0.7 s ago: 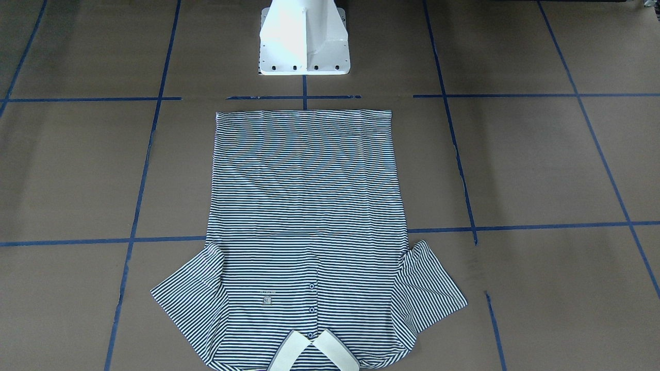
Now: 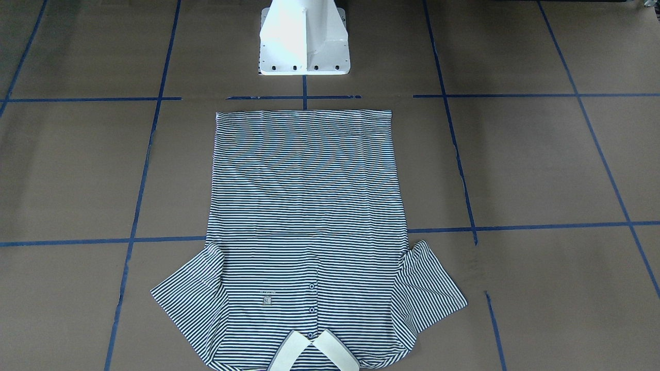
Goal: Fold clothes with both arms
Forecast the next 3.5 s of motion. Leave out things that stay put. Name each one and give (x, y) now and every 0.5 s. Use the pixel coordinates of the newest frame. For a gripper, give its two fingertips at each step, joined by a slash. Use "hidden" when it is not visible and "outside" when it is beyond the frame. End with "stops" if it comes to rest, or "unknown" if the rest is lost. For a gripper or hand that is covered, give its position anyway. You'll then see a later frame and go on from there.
robot's left gripper: outside outside outside/(635, 200) (648, 226)/(605, 215) stops
robot's right gripper: outside outside (40, 253)/outside (153, 278)/(111, 286) (175, 288)/(136, 296) (178, 288)/(143, 294) (176, 289)/(153, 293) (176, 294)/(175, 295)

